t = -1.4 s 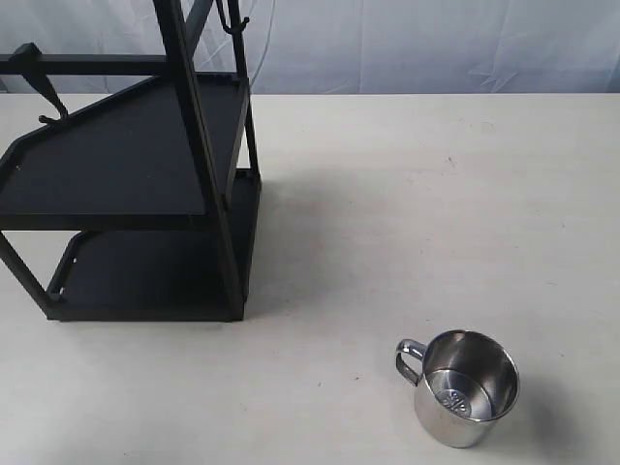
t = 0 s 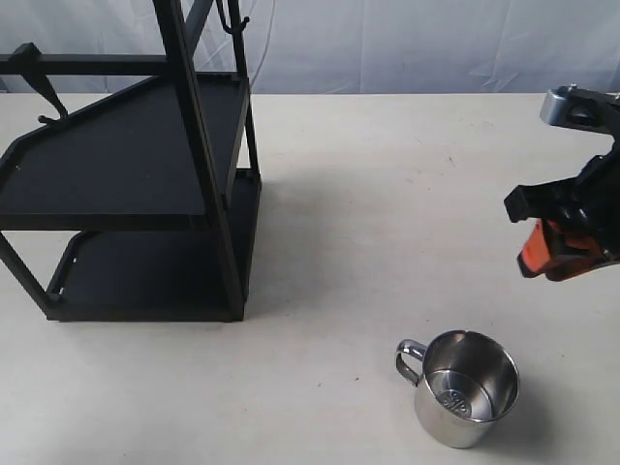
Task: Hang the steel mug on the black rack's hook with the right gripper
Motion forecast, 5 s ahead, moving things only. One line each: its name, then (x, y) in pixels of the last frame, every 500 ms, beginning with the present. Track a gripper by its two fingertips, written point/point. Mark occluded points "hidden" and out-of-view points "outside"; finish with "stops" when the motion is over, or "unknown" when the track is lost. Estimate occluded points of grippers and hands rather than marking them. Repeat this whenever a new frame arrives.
steel mug: (463, 387) (463, 387) (462, 382) (459, 370) (442, 254) (404, 126) (339, 56) (286, 57) (269, 73) (264, 82) (244, 92)
robot's right gripper: (529, 266)/(561, 268) (492, 327)/(536, 327) (489, 358)/(532, 357) (497, 371)/(510, 371) (461, 268)/(464, 268) (442, 149)/(445, 150) (375, 49)/(379, 48) (320, 51)/(323, 51) (307, 70)/(310, 69) (302, 86)/(306, 86) (270, 98)/(310, 86)

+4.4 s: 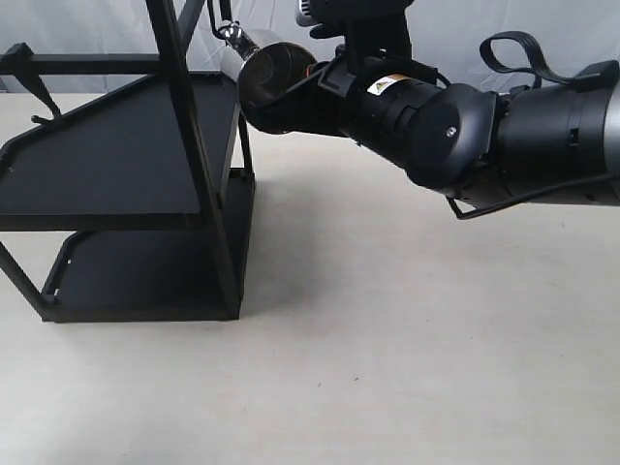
steel mug: (268, 80) (248, 90) (240, 94) stops
robot's right gripper: (305, 82)/(308, 81) (277, 106)/(306, 97) (263, 70)/(308, 56) (421, 115)/(421, 115) (453, 130)/(453, 130) outside outside outside stops

